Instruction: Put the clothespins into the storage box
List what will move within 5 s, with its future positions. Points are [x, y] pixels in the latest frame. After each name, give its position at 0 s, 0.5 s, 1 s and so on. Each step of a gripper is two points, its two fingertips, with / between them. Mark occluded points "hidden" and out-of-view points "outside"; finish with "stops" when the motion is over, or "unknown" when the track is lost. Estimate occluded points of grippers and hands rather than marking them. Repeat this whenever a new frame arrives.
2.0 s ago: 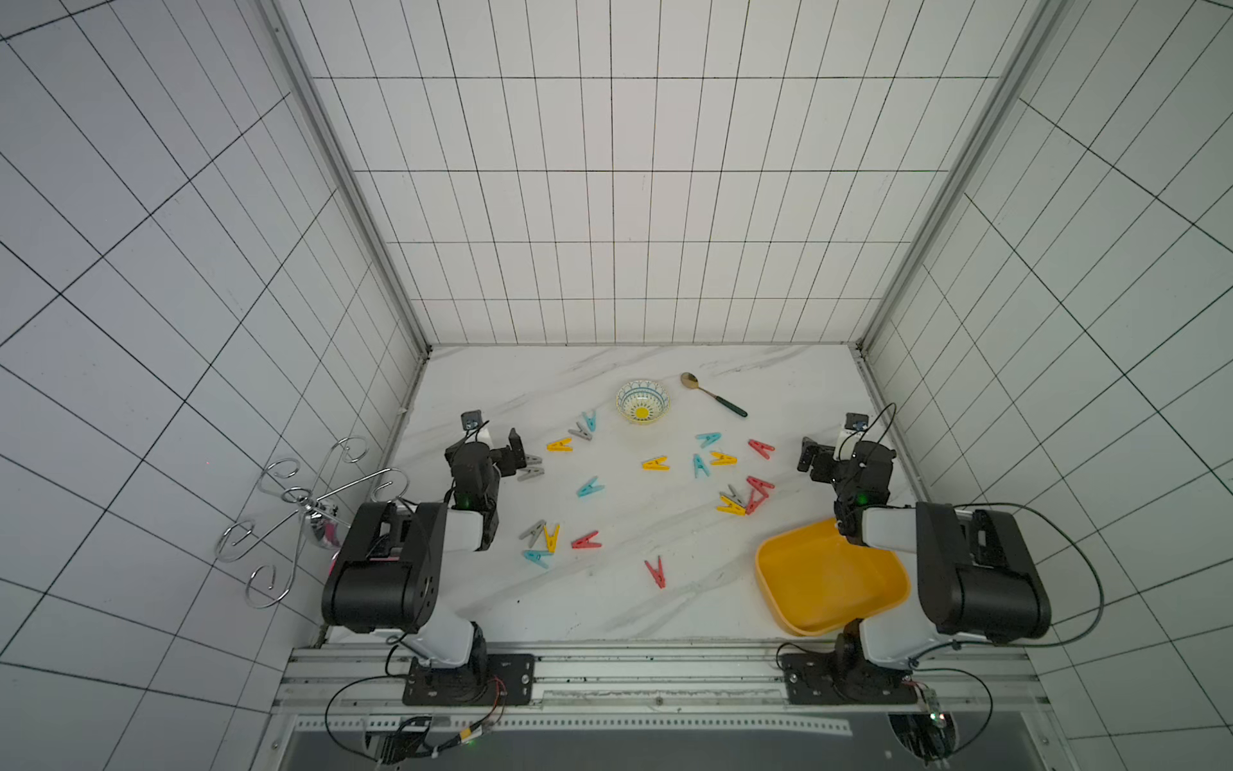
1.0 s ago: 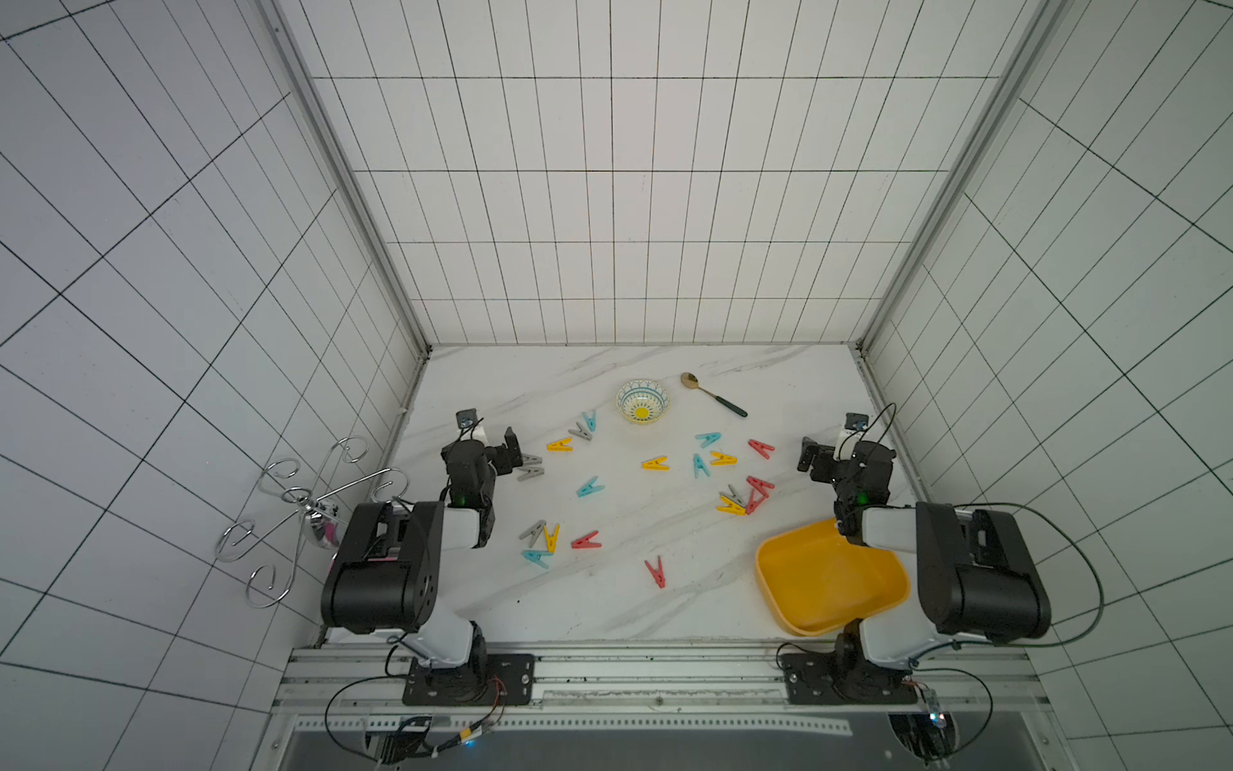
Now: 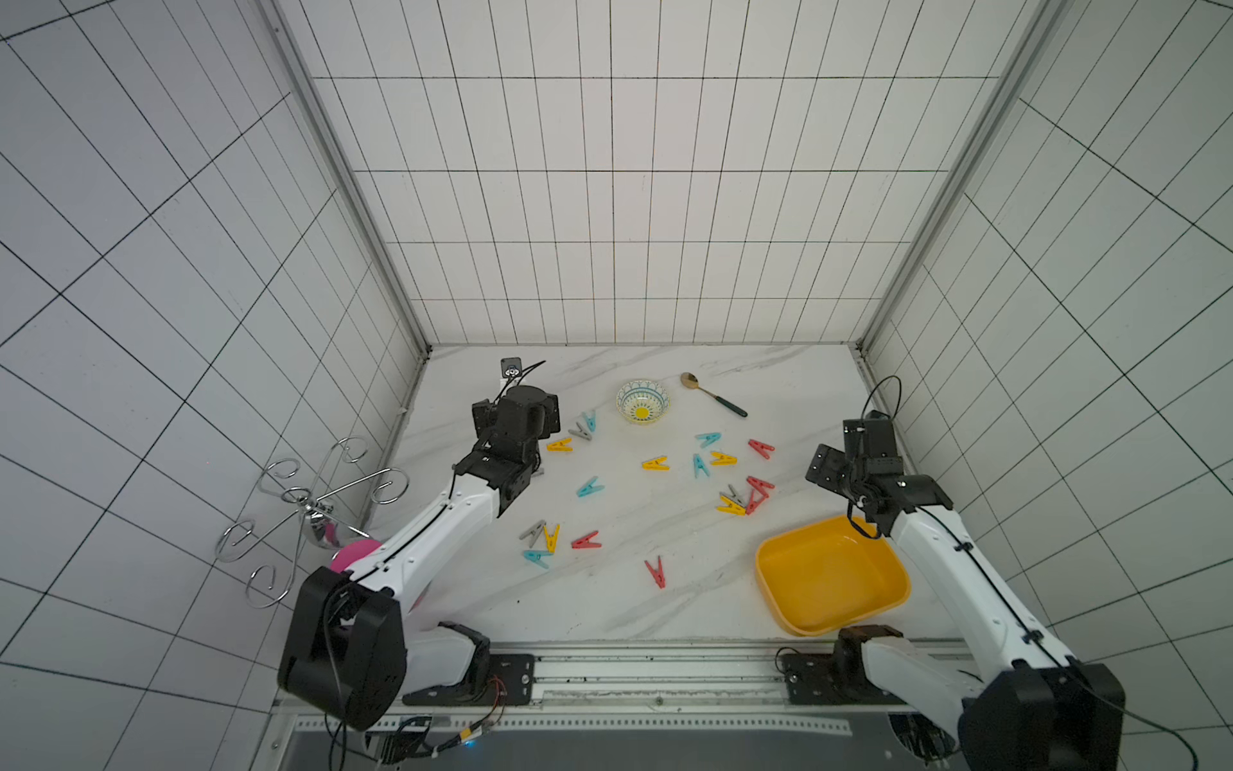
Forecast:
yellow storage box: [830, 574] [830, 574] [830, 574] [857, 571] [850, 553] [844, 535] [838, 520] stops
left gripper: [489, 412]/[545, 407] [493, 424]/[547, 420] [505, 430]/[559, 428] [509, 422]/[562, 420] [507, 426]/[560, 422] stops
right gripper: [817, 451]/[861, 465] [811, 505]/[850, 526] [801, 517]/[832, 538] [809, 520]/[819, 528] [801, 498]/[815, 505] [793, 476]/[811, 481] [782, 457]/[803, 461] [760, 450]/[782, 454] [752, 447]/[773, 451] [755, 446]/[766, 448] [763, 436]/[773, 438]

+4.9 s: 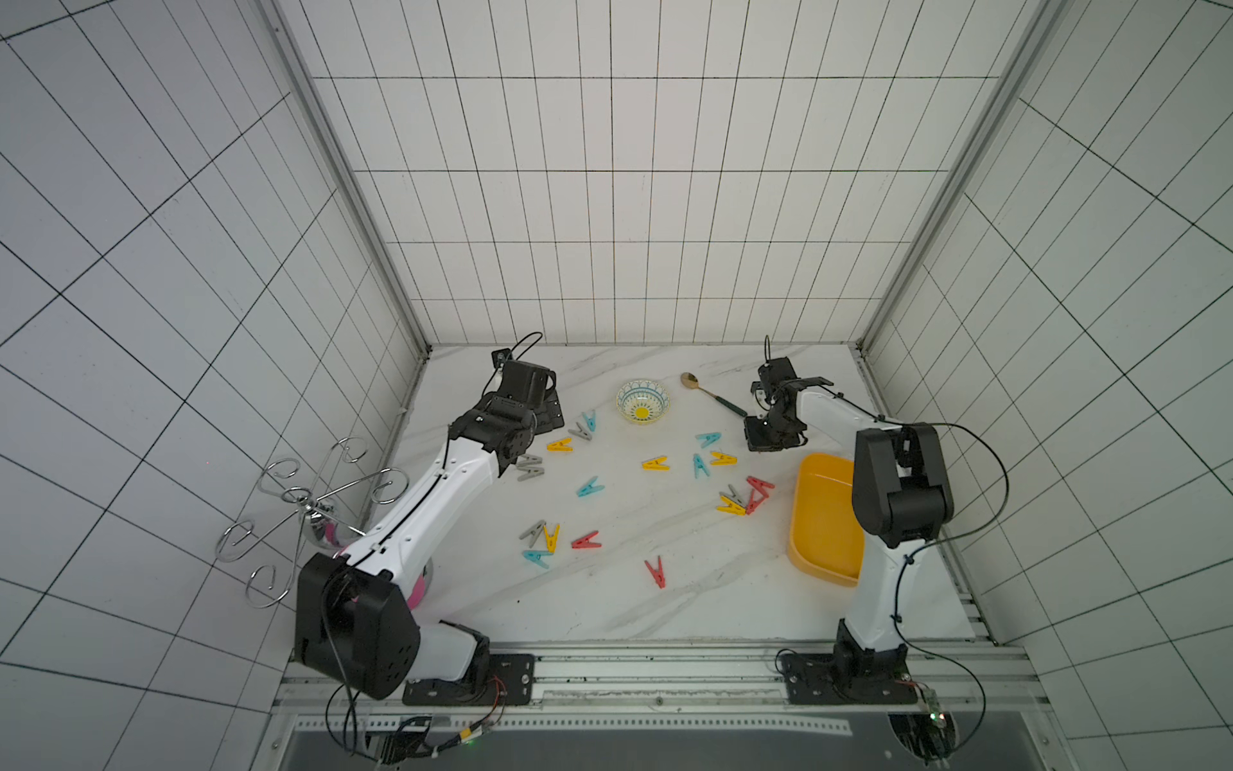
yellow storage box: [838, 520] [838, 520] [838, 520] [828, 509] [821, 501] stops
red clothespin: [755, 501] [755, 501] [755, 501] [755, 501] [755, 501] [755, 501] [755, 501] [755, 501] [756, 498] [778, 478] [813, 483]
right gripper: [753, 441]/[763, 443] [786, 440]/[795, 442] [794, 474]/[804, 477] [788, 476]/[798, 480] [780, 461]/[795, 466] [754, 473]/[774, 479] [738, 487]/[760, 493] [741, 491]/[761, 497] [750, 490]/[760, 494] [772, 467]/[782, 471] [807, 472]/[817, 477]

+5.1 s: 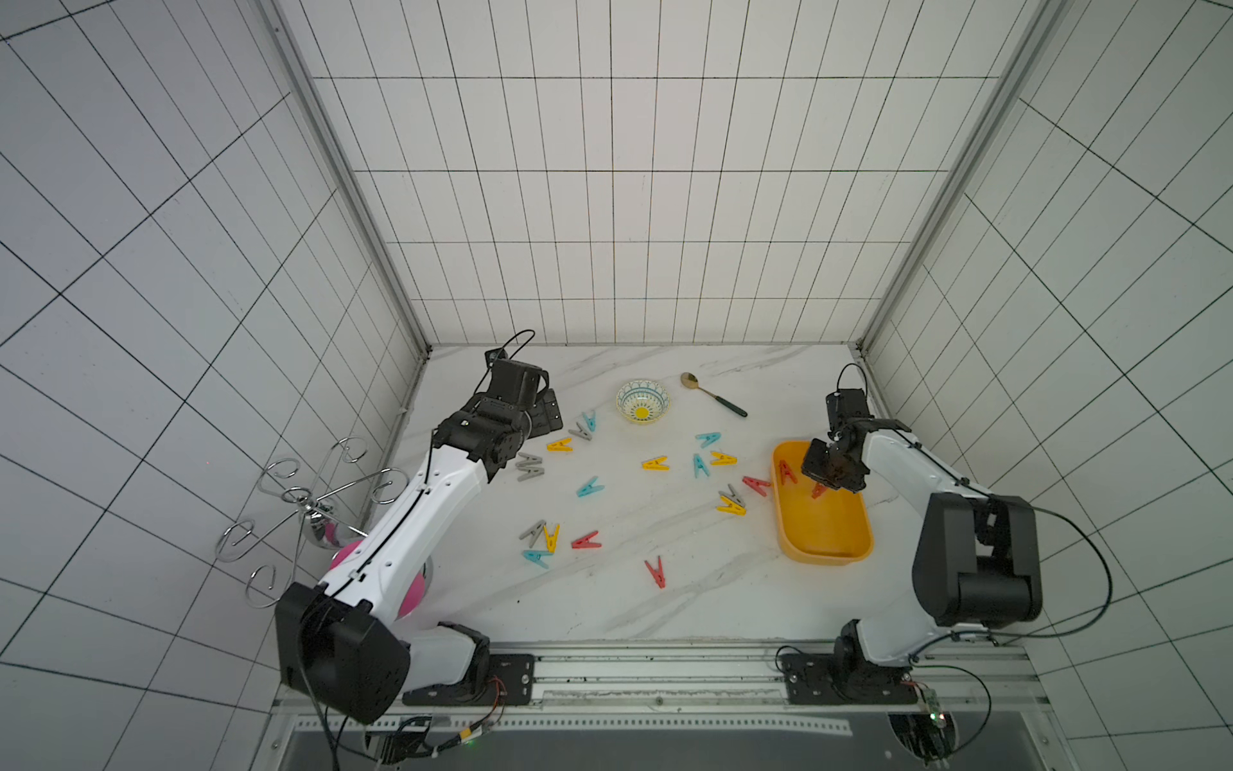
right gripper: [815, 474]/[825, 480] [799, 472]/[811, 478] [774, 475]/[794, 482] [746, 482]/[767, 487] [741, 486]/[762, 488] [742, 488]/[762, 489] [745, 488]/[759, 488] [740, 484]/[750, 484] [797, 451]/[807, 455] [812, 468]/[820, 473] [820, 482]/[828, 488]

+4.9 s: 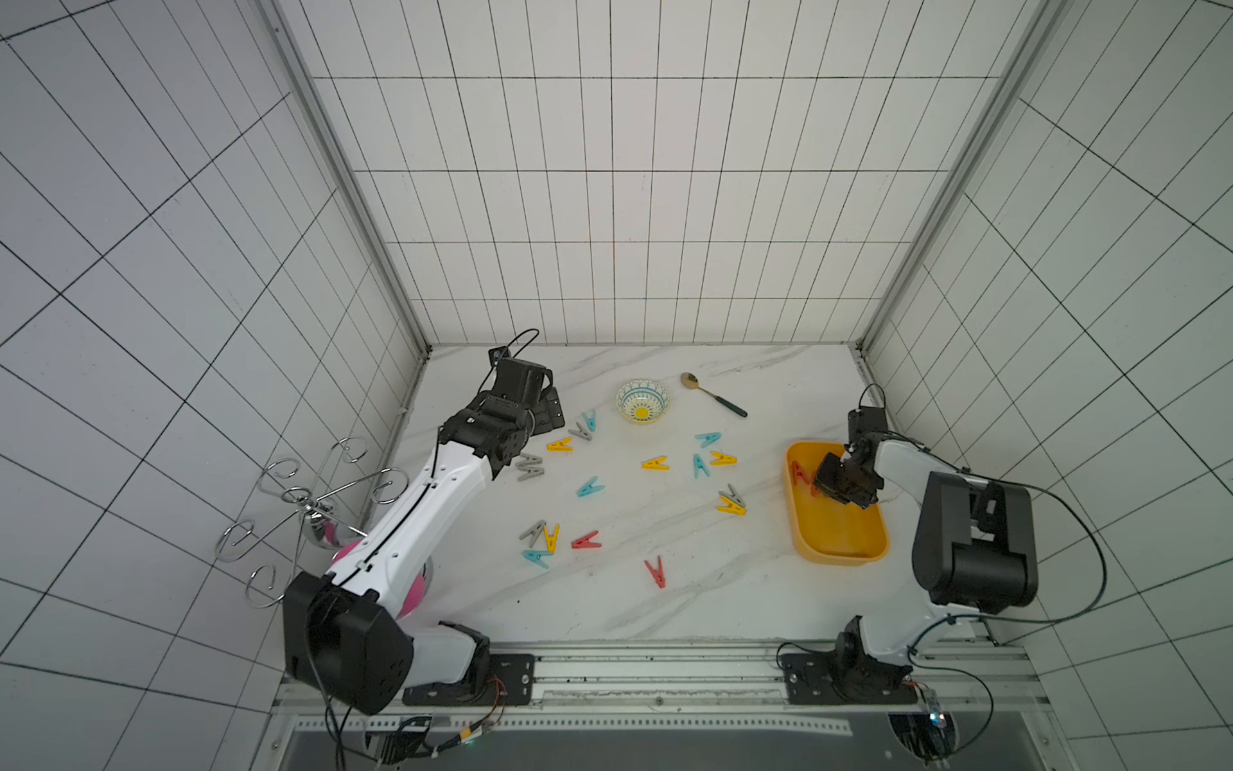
teal clothespin: [699, 466] [699, 466] [699, 466] [699, 466] [699, 466] [699, 466] [699, 466] [699, 466] [699, 466] [699, 466] [671, 474]
right gripper: [821, 484]/[828, 490] [815, 474]/[826, 482] [817, 466]/[832, 476] [751, 466]/[770, 472] [717, 457]/[738, 459] [719, 453]/[738, 459] [720, 451]/[736, 459] [719, 450]/[733, 458] [721, 451]/[734, 459] [708, 455]/[725, 462] [712, 457]/[723, 463]

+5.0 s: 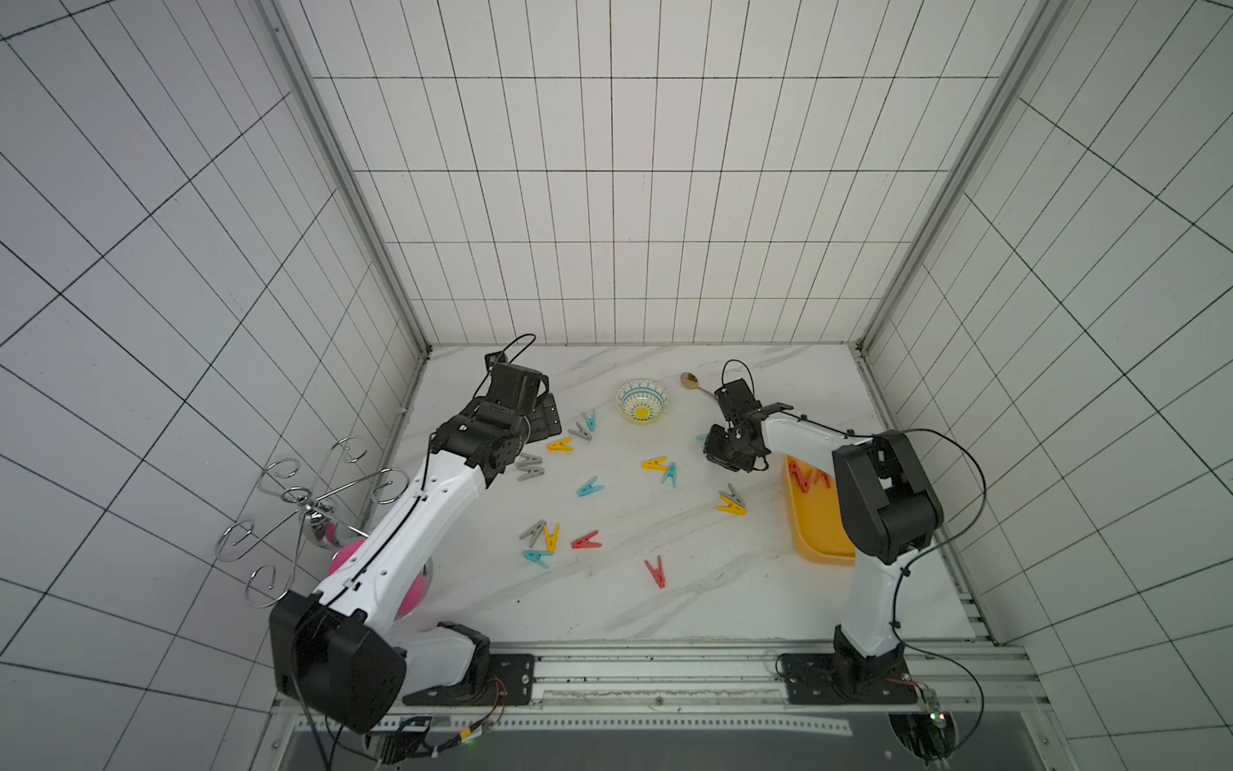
right gripper: [713, 457]/[722, 463] [722, 461]/[732, 466] [813, 477]/[823, 483] [814, 491]/[824, 497] [815, 488]/[828, 496] [774, 471]/[790, 479] [705, 450]/[724, 456] [694, 444]/[711, 449] [703, 436]/[713, 440] [735, 439]/[745, 443] [817, 479]/[826, 483]

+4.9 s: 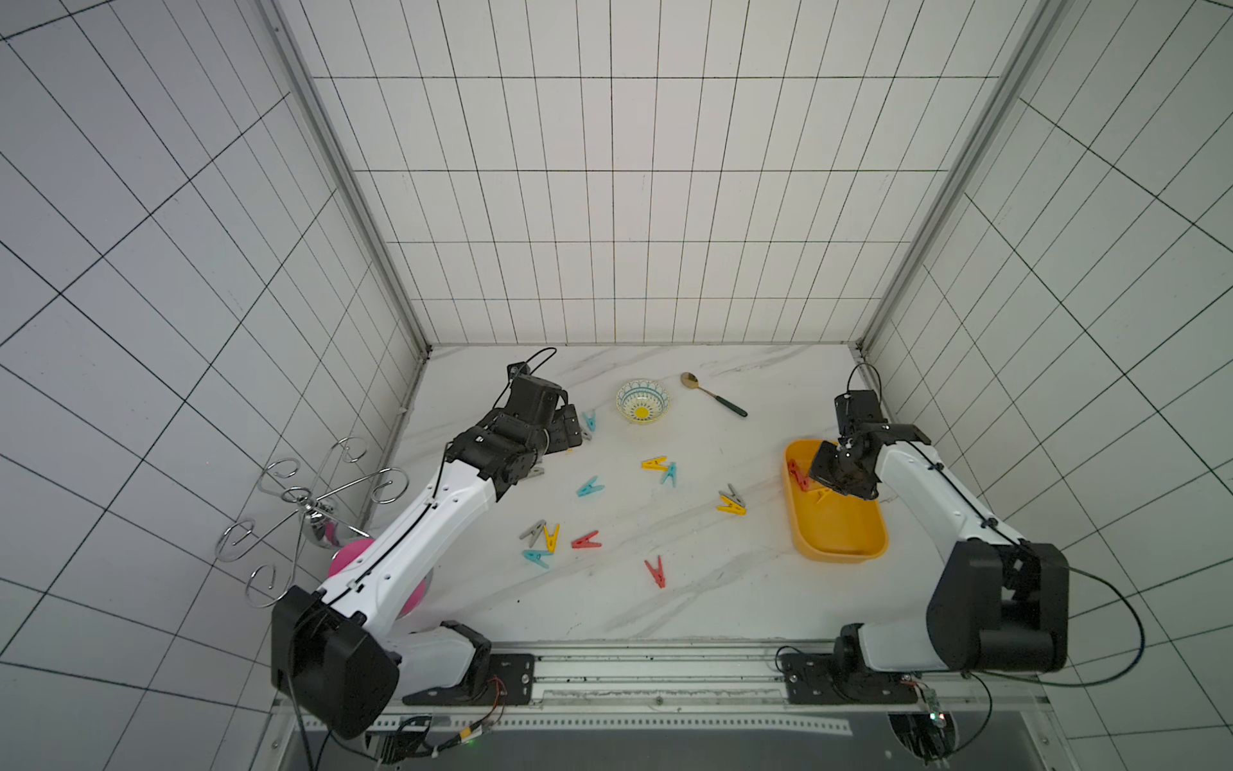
grey clothespin: [732, 495] [732, 495] [732, 495] [732, 495] [732, 495] [732, 495] [732, 495] [731, 494] [729, 492] [777, 474] [808, 495]
right gripper: [815, 474]/[825, 478] [824, 497]/[833, 501] [825, 499]/[839, 506] [810, 479]/[828, 487] [745, 488]/[765, 490] [727, 494]/[746, 494] [725, 492]/[743, 492] [720, 484]/[736, 484] [720, 482]/[731, 482] [772, 461]/[782, 463] [804, 482]/[814, 485]

